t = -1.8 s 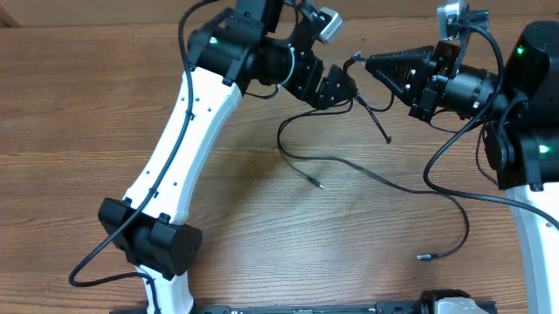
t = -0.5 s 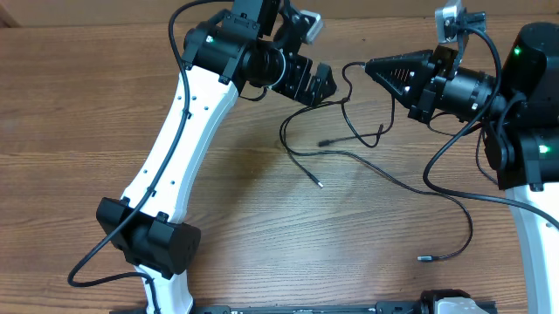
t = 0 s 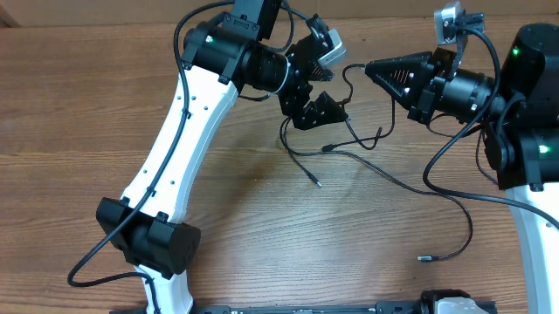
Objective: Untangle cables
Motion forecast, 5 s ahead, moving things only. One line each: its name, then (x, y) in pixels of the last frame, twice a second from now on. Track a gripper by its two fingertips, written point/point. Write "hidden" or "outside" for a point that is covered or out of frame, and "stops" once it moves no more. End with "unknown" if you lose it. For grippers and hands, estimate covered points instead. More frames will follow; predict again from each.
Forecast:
short black cable: (349, 120) (346, 122) (354, 118) (359, 115) (362, 105) (367, 100) (367, 100) (320, 102) (274, 104) (244, 109) (240, 120)
long black silver-tipped cable: (376, 171) (372, 176) (362, 181) (359, 185) (358, 186) stops
robot's left gripper: (334, 79)/(347, 116) (338, 66)/(351, 107) (330, 70)/(344, 102) (341, 76)/(356, 114) (356, 64)/(352, 112) (374, 72)/(363, 123) (369, 97)/(369, 97) (333, 70)/(333, 70) (287, 37)/(287, 37) (281, 22)/(281, 22) (284, 37)/(284, 37)
robot's right gripper: (369, 69)/(369, 69) (367, 62)/(367, 62) (378, 51)/(378, 51) (378, 50)/(378, 50) (391, 33)/(391, 33) (397, 25)/(397, 25) (396, 26)/(396, 26) (380, 40)/(379, 36) (355, 61)/(359, 57) (352, 82)/(348, 61) (321, 104)/(311, 67)

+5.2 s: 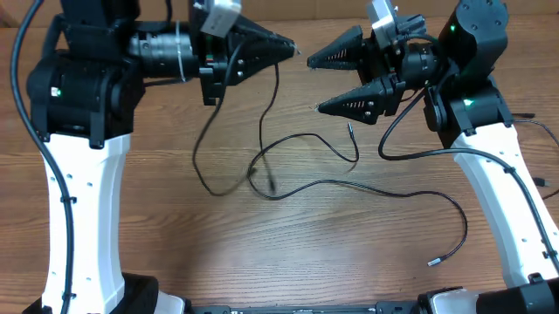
short black cable: (238, 124) (279, 144) (317, 115) (355, 87) (406, 66) (448, 64) (446, 79) (447, 96) (463, 90) (470, 87) (470, 87)
robot's left gripper: (295, 51)/(295, 51) (320, 51)/(320, 52) (325, 41)/(330, 65) (280, 16)/(302, 60) (262, 28)/(291, 64) (253, 39)/(285, 71) (251, 61)/(283, 90) (260, 101)/(285, 137) (267, 101)/(289, 140) (268, 95)/(290, 135) (224, 81)/(267, 100)
robot's right gripper: (318, 104)/(308, 64) (301, 107)/(293, 83) (300, 87)/(300, 87) (351, 38)/(351, 38) outside outside (483, 3)/(483, 3) (511, 31)/(513, 34) (527, 32)/(540, 66) (488, 43)/(493, 66) (359, 94)/(373, 104)

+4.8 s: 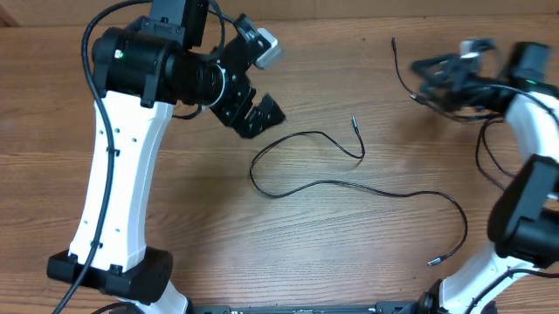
long black silver-tipped cable: (356, 188) (356, 188) (356, 188) (356, 188) (356, 188) (358, 191) (358, 186) (352, 170) (347, 153) (351, 153) (361, 165)
robot's left gripper: (248, 86)/(282, 117) (188, 72)/(236, 81) (172, 70)/(220, 76) stops
robot's right gripper: (405, 71)/(414, 88) (304, 138)/(326, 137) (274, 177)/(302, 166) (254, 196)/(281, 182) (245, 195)/(270, 185) (246, 198)/(257, 194) (261, 197)/(261, 197) (258, 113)/(258, 113) (314, 70)/(314, 70) (352, 99)/(352, 99) (389, 123)/(389, 123)

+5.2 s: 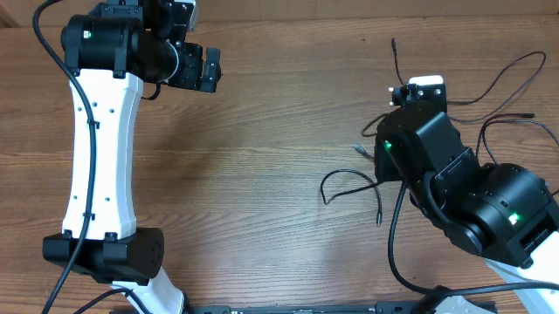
long black silver-tipped cable: (365, 169) (379, 176) (400, 180) (425, 183) (436, 180) (462, 174) (478, 174) (479, 190) stops
robot's right gripper: (400, 132)/(400, 132) (422, 146)/(422, 146) (494, 153)/(494, 153) (549, 163)/(549, 163) (549, 158)/(549, 158) outside outside outside outside (505, 106)/(536, 139) (388, 103)/(428, 112)

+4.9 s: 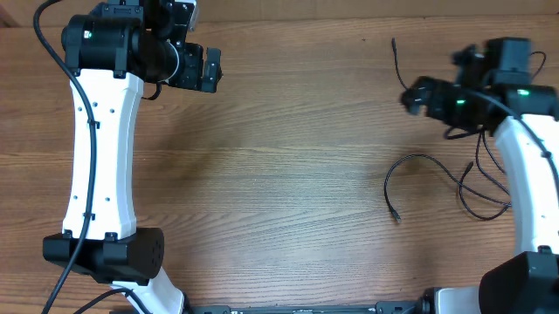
robot's left gripper: (172, 70)/(221, 76) (172, 70)/(221, 76) (172, 70)/(221, 76) (172, 69)/(220, 75) (174, 65)/(224, 74) (169, 99)/(220, 108) (163, 151)/(209, 155) (165, 189)/(206, 184) (165, 188)/(208, 186) (162, 184)/(208, 186) (162, 183)/(208, 186)
robot's right gripper: (401, 101)/(441, 112) (374, 106)/(414, 112) stops

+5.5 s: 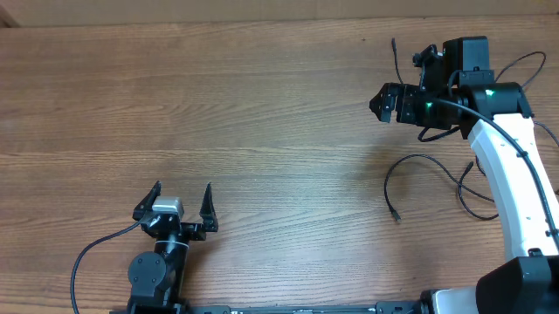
robot's right gripper: (374, 107)/(414, 112) (374, 106)/(415, 111) (373, 112)/(413, 112) (377, 148)/(417, 138) (382, 171)/(424, 160) (391, 180)/(435, 172) (389, 182)/(434, 171) (381, 187)/(427, 170) stops

